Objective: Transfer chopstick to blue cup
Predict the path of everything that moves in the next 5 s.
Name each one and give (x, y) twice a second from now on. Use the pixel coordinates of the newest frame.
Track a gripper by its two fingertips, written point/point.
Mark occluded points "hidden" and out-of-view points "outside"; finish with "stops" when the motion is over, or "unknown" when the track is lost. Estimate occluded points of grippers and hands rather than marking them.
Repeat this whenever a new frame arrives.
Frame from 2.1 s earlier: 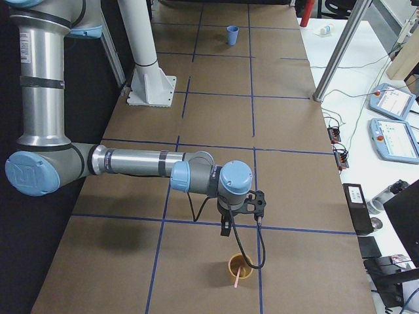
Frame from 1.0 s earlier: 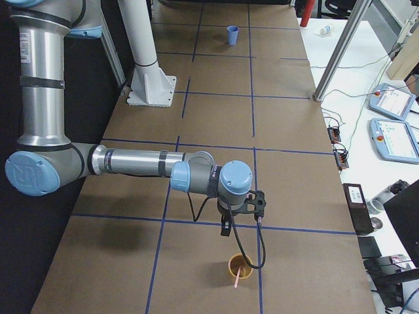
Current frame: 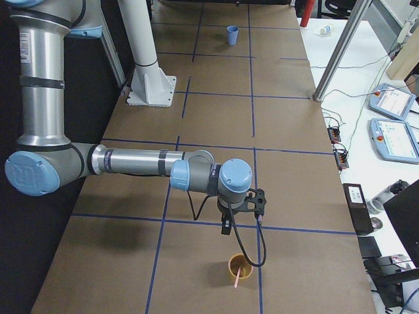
blue cup: (232, 35) (232, 35) (232, 35) (232, 35) (232, 35) (233, 36) (234, 37) (235, 39) (235, 50) (233, 72) (230, 83)
robot's left gripper: (238, 2)/(237, 7) (234, 15)/(233, 20) (233, 21)/(233, 27) (233, 25)/(233, 30) (233, 26)/(232, 32) (232, 29)/(232, 33) (233, 29)/(233, 29) (238, 23)/(238, 23) (232, 51)/(232, 51) (232, 74)/(232, 74) (229, 78)/(229, 78)
robot's right gripper: (228, 204)/(225, 228) (228, 204)/(226, 228) (229, 204)/(227, 228) (229, 203)/(227, 227) (229, 203)/(227, 227) (230, 203)/(228, 227) (231, 201)/(230, 225) (234, 194)/(233, 218) (236, 190)/(236, 214) stops

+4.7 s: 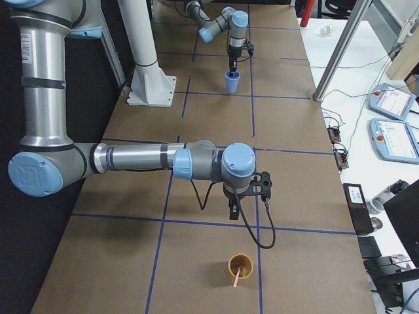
robot's left gripper: (231, 76)/(231, 77) (228, 79)/(228, 79) (228, 76)/(229, 80) (230, 61)/(232, 69) (230, 42)/(229, 49) (233, 34)/(232, 42) (232, 35)/(231, 42) (231, 36)/(230, 43) stops
robot's right gripper: (234, 190)/(234, 214) (234, 189)/(233, 213) (234, 189)/(233, 213) (234, 189)/(233, 213) (232, 205)/(231, 230) (240, 223)/(240, 249) (247, 236)/(251, 264) (240, 253)/(244, 282) (232, 262)/(236, 291) (229, 260)/(231, 288) (230, 259)/(232, 284)

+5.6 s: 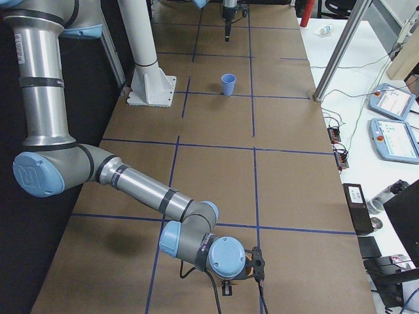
pink chopstick: hidden hidden hidden (221, 258) (235, 231) (257, 190) (274, 149) (262, 105) (245, 75) (234, 67) (229, 64)
robot's left gripper: (228, 35)/(227, 42) (227, 35)/(227, 42) (227, 35)/(226, 41) (227, 35)/(226, 41) (227, 34)/(226, 41) (227, 30)/(226, 37) (236, 14)/(233, 21) outside/(238, 6) outside/(242, 1) stops
robot's right gripper: (225, 260)/(226, 282) (225, 268)/(225, 272) (228, 265)/(228, 268) (215, 255)/(215, 258) (204, 241)/(204, 244) (241, 183)/(241, 186) (265, 132)/(265, 134) (257, 89)/(257, 91) (238, 63)/(237, 64) (224, 53)/(223, 54) (219, 51)/(219, 52)

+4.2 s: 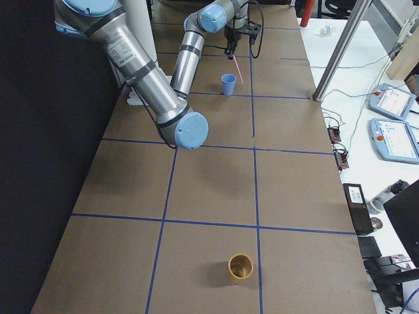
pink chopstick: (238, 69) (232, 66) (227, 63) (225, 66) (223, 71) (221, 76) (221, 76) (221, 76) hidden (221, 76) (221, 76)
robot's right gripper: (231, 58)/(231, 60) (222, 51)/(221, 53) (220, 51)/(219, 52) (220, 54)/(220, 55) (221, 58)/(220, 59) (223, 55)/(218, 62) (229, 64)/(224, 75) (241, 88)/(240, 100) (246, 119)/(248, 134) (240, 167)/(241, 188) (234, 194)/(234, 218)

